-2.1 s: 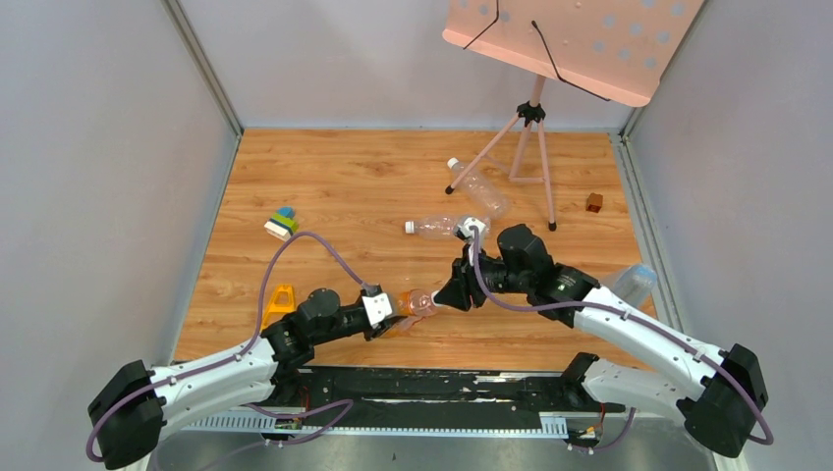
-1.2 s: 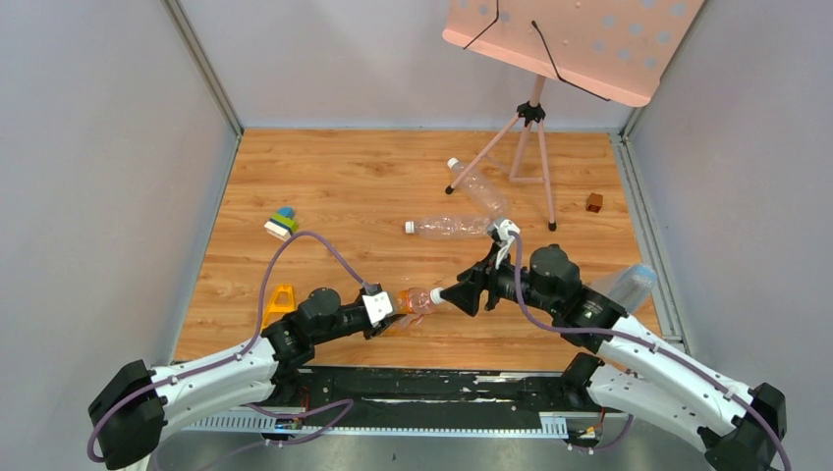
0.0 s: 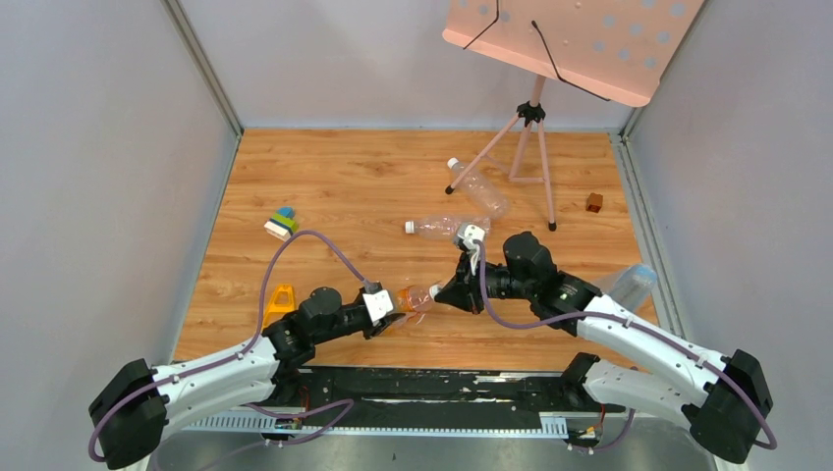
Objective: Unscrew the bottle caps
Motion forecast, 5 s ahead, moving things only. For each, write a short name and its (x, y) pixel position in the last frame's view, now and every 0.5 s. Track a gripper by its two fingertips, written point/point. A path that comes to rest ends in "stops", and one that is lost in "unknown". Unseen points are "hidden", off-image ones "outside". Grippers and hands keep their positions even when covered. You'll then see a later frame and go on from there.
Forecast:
robot's right gripper: (435, 298)/(435, 296) (434, 294)/(449, 281) (432, 297)/(445, 290) (433, 294)/(443, 288) (432, 296)/(438, 289) (438, 302)/(438, 288) (436, 307)/(438, 285) (432, 291)/(447, 278) (434, 282)/(452, 285) (432, 296)/(440, 297) (431, 297)/(438, 293)

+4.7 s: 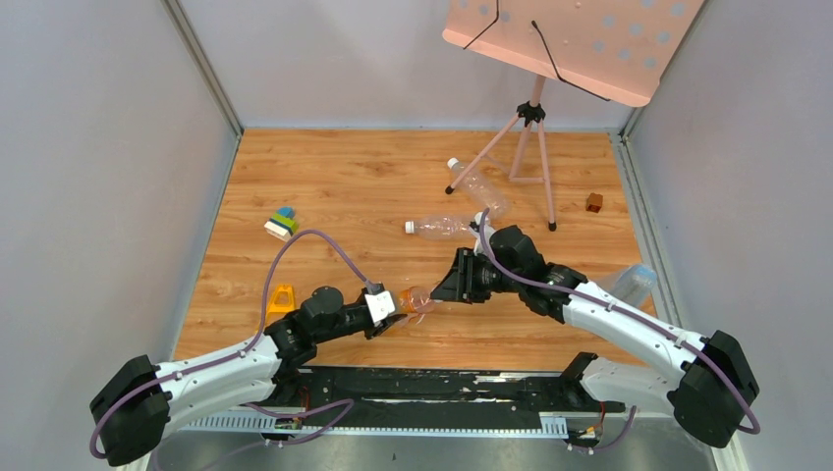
robot's right gripper: (432, 296)/(440, 297) (434, 304)/(437, 294) (433, 300)/(449, 281) (436, 294)/(448, 290) (437, 296)/(442, 291) (440, 309)/(440, 296) (430, 299)/(442, 282) (434, 298)/(444, 295) (435, 301)/(439, 292) (437, 310)/(436, 289) (427, 299)/(438, 283)

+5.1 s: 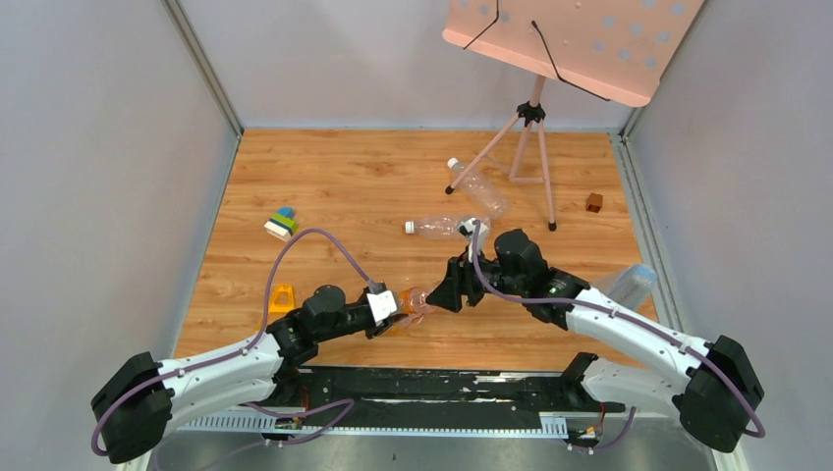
orange-labelled plastic bottle: (404, 303) (404, 303) (404, 302) (404, 302) (404, 302) (405, 303) (408, 299) (401, 298) (398, 295) (395, 293) (390, 287)
robot's left gripper: (403, 301)/(407, 315) (403, 301)/(408, 314) (403, 300)/(408, 314) (403, 300)/(408, 314) (404, 301)/(408, 314) (402, 301)/(407, 315) (399, 299)/(404, 312) (394, 295)/(400, 309) (394, 297)/(400, 311) (392, 296)/(399, 309) (384, 287)/(392, 299)
robot's right gripper: (426, 299)/(439, 290) (436, 293)/(448, 289) (434, 297)/(442, 296) (435, 294)/(444, 292) (437, 300)/(442, 292) (439, 302)/(441, 288) (445, 298)/(448, 285) (444, 300)/(446, 287) (440, 303)/(441, 289) (462, 251)/(472, 246) (498, 259)/(509, 261)

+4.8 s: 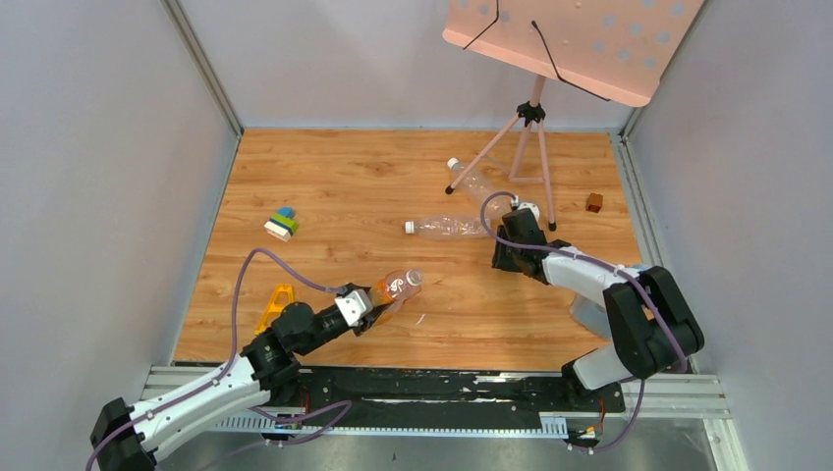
orange-labelled plastic bottle: (392, 290) (387, 282) (387, 280) (392, 279) (407, 278) (420, 279) (424, 281) (452, 273) (519, 254) (549, 245) (547, 246)
robot's left gripper: (386, 288)/(394, 300) (384, 279)/(392, 291) (382, 273)/(391, 286) (383, 274)/(392, 286) (401, 275)/(408, 287) (421, 277)/(427, 291) (422, 277)/(428, 291) (398, 250)/(421, 284) (386, 248)/(413, 278) stops
robot's right gripper: (494, 260)/(505, 261) (504, 260)/(514, 263) (501, 265)/(511, 268) (500, 257)/(524, 264) (466, 235)/(485, 229) (434, 273)/(445, 258) (437, 267)/(442, 258) (468, 236)/(480, 233) (555, 212)/(570, 216) stops

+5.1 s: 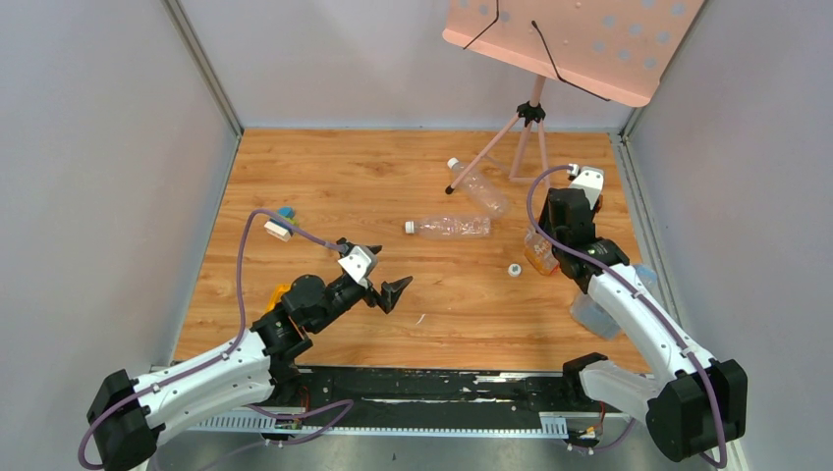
clear plastic bottle: (449, 226) (449, 226) (449, 226) (449, 226) (449, 226) (448, 230) (429, 243) (422, 229) (416, 236) (407, 249) (405, 258)
white bottle cap with blue top: (409, 226) (409, 226) (409, 226) (409, 226) (409, 226) (408, 230) (388, 235) (390, 193) (392, 192) (390, 203) (391, 211)
robot's left gripper: (383, 248)/(411, 276) (384, 249)/(412, 277) (374, 249)/(405, 271) (365, 251)/(397, 270) (352, 250)/(386, 269) (344, 253)/(378, 270) (341, 253)/(375, 268) (339, 252)/(370, 267) (393, 262)/(416, 287) (413, 258)/(430, 288) (417, 263)/(427, 281)
robot's right gripper: (551, 217)/(571, 222) (541, 214)/(573, 222) (519, 196)/(556, 194) (447, 228)/(473, 213) (430, 228)/(448, 202) (427, 241)/(437, 217) (407, 247)/(416, 233) (396, 214)/(408, 208) (396, 223)/(402, 221) (397, 232)/(396, 224) (397, 242)/(394, 231)

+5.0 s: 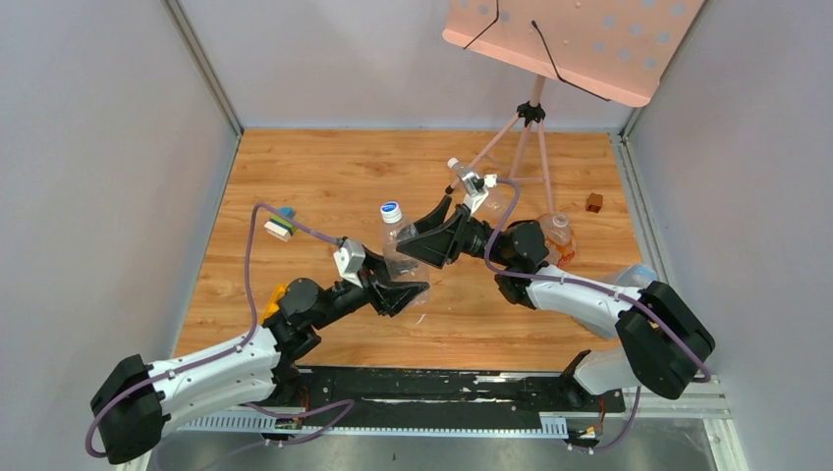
clear plastic bottle: (405, 258) (415, 262) (418, 271) (414, 281) (410, 290) (409, 291) (397, 302) (394, 309) (393, 310) (393, 312) (394, 319)
white bottle cap with blue top: (391, 211) (426, 219) hidden hidden hidden hidden (435, 273) (438, 286) (437, 289) (436, 289) (434, 296)
robot's left gripper: (417, 263)/(427, 281) (408, 267)/(421, 287) (408, 282)/(420, 303) (413, 264)/(431, 292) (418, 265)/(434, 288) (415, 267)/(430, 288) (409, 283)/(419, 308) (411, 291)/(417, 318) (410, 292)/(416, 319) (410, 291)/(416, 318) (410, 298)/(416, 324)
robot's right gripper: (397, 242)/(394, 231) (412, 232)/(424, 219) (421, 235)/(427, 231) (417, 250)/(423, 249) (416, 248)/(422, 247) (415, 252)/(426, 249) (445, 251)/(455, 250) (439, 279)/(445, 280) (437, 283)/(442, 283) (436, 286)/(439, 287) (433, 297)/(435, 290)

